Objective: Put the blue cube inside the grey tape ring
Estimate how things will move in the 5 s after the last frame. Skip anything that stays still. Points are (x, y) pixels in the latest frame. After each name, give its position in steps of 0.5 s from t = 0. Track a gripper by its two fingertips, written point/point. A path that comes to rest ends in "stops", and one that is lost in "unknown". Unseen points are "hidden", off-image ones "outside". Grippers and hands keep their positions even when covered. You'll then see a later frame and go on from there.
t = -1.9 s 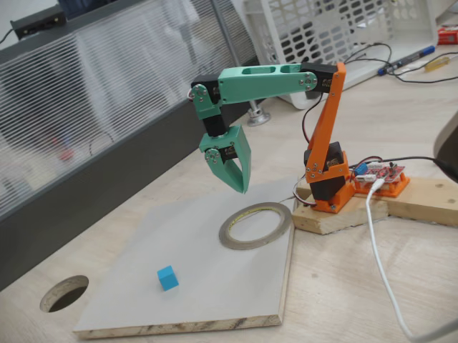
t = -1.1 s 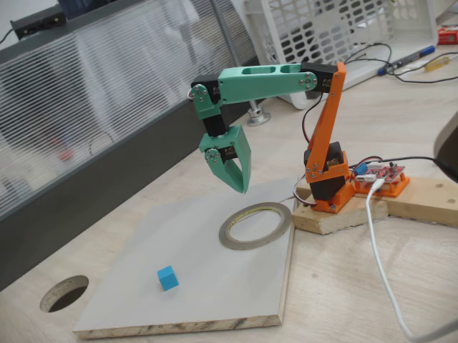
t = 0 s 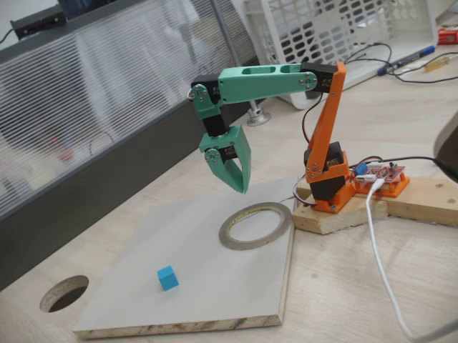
gripper: (249, 202)/(249, 201) (249, 202)/(249, 201) (245, 200)/(246, 199) (220, 203)/(221, 202) (188, 223)/(188, 222) (166, 255)/(166, 254) (165, 283)/(165, 282) stops

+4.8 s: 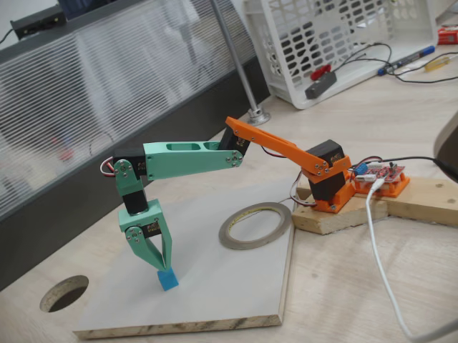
gripper: (166, 283)/(166, 283) (166, 285)/(166, 278) (183, 276)/(183, 255) (181, 272)/(181, 243) (182, 271)/(182, 243) (192, 282)/(190, 252) (192, 282)/(190, 251) (192, 282)/(190, 251) (198, 287)/(195, 256) (199, 289)/(196, 258) (200, 291)/(197, 265)

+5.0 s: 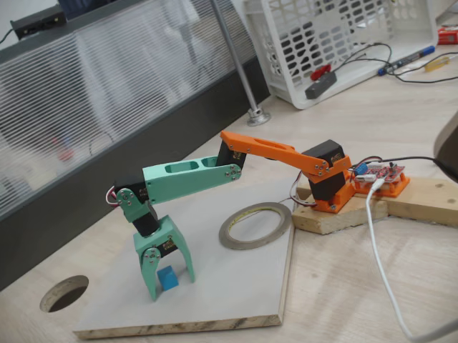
blue cube: (167, 278) (168, 278) (170, 277) (183, 271) (181, 266) (172, 244) (162, 222) (158, 211) (158, 210) (158, 210) (181, 205)
gripper: (200, 291)/(197, 264) (200, 293)/(198, 273) (197, 291)/(195, 271) (197, 291)/(197, 284) (194, 288)/(193, 281) (173, 263)/(173, 257) (171, 243)/(172, 238) (167, 233)/(168, 228) (167, 233)/(168, 228) (167, 233)/(168, 228) (197, 226)/(197, 222)

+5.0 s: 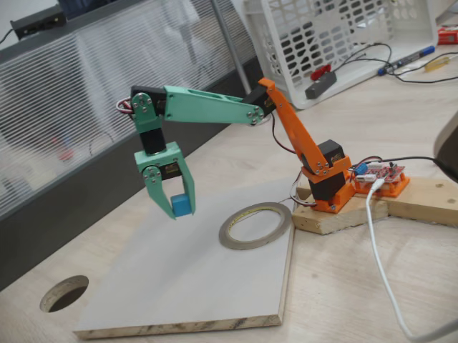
blue cube: (181, 205) (221, 191) (247, 202) (252, 201) (253, 199) (253, 199) (253, 199) (252, 207) (251, 216) (250, 224) (255, 227)
gripper: (197, 226)/(197, 222) (230, 218)/(229, 214) (253, 232)/(253, 227) (256, 220)/(258, 215) (256, 219)/(258, 214) (256, 219)/(258, 214) (256, 219)/(258, 214) (256, 219)/(258, 214) (256, 219)/(258, 214) (256, 220)/(261, 206) (256, 219)/(261, 206)

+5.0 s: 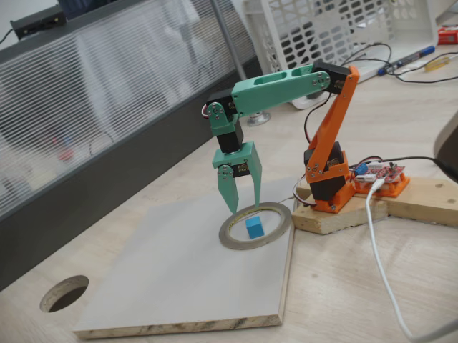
gripper: (256, 219)/(261, 206) (257, 220)/(262, 206) (255, 218)/(256, 217) (245, 207)/(245, 206) (277, 200)/(277, 199) (282, 205)/(282, 204) (291, 208)/(291, 207) (291, 208)/(291, 207) (291, 208)/(291, 207) (293, 207)/(293, 206) (282, 202)/(282, 202)

